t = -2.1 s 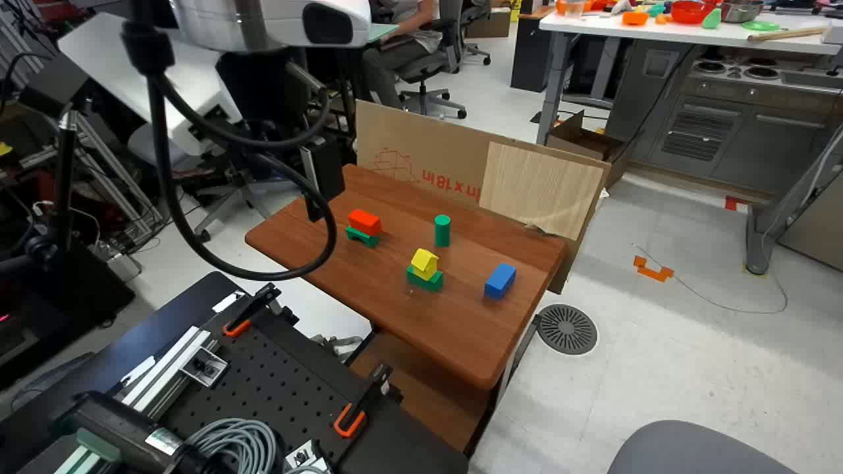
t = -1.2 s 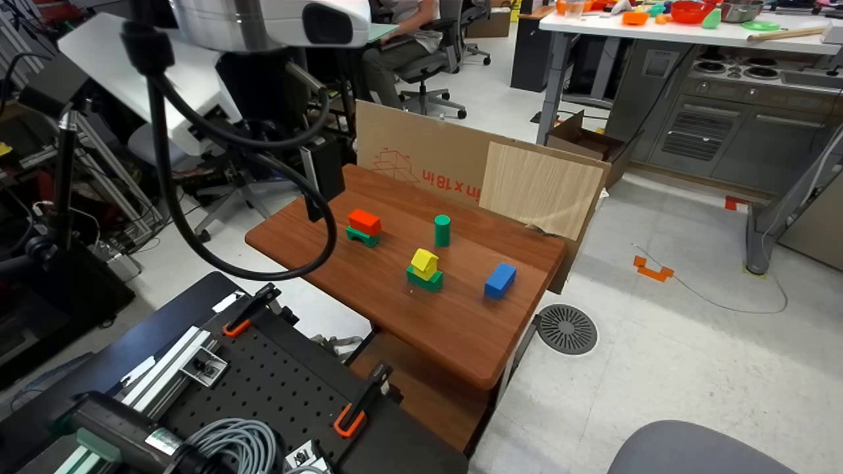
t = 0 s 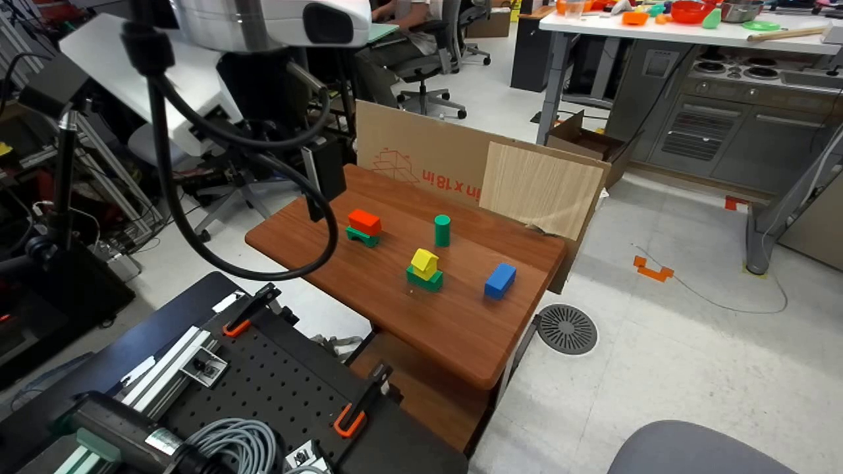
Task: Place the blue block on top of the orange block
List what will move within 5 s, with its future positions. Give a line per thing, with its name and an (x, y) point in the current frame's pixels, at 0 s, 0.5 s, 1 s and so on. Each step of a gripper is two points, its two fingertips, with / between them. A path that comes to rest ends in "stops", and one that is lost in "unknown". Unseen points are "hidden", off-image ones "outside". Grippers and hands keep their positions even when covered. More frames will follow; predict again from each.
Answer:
blue block: (499, 280) (499, 280) (499, 280) (499, 280) (499, 280) (499, 280) (500, 280) (497, 274) (478, 241) (438, 185) (415, 177)
gripper: (320, 216)/(268, 179) (375, 224)/(325, 191) (470, 275)/(420, 240) (525, 288)/(476, 258) (530, 282)/(483, 258) (526, 286)/(480, 264) (521, 292)/(480, 275) (509, 286)/(493, 279) (490, 253)/(474, 248) (448, 182)/(431, 182) (412, 178)/(397, 182)

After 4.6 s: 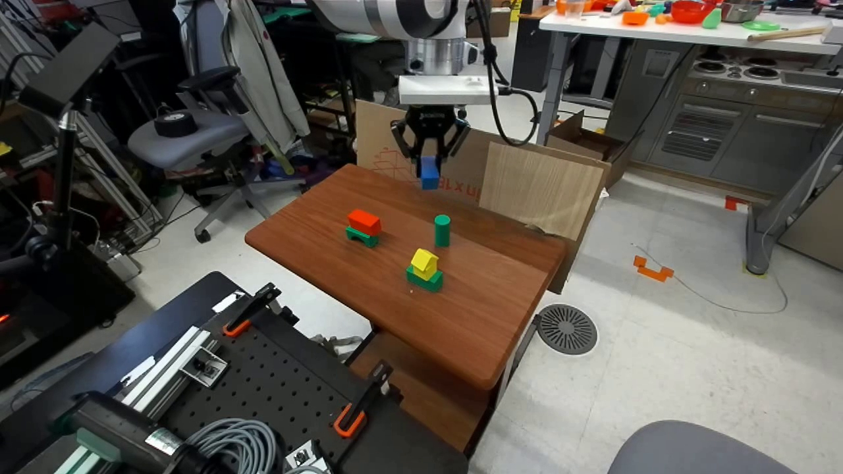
blue block: (429, 172) (412, 178) (394, 184) (377, 190) (365, 201) (365, 204) (366, 207) stops
gripper: (438, 175)/(422, 175) (409, 181)/(394, 184) (401, 186)/(386, 189) (382, 188)/(367, 192) (371, 199)/(358, 205) (376, 204)/(364, 211) (374, 201)/(363, 208) (371, 207)/(360, 215) (372, 207)/(356, 217) (383, 190)/(348, 210) (409, 151)/(362, 165)

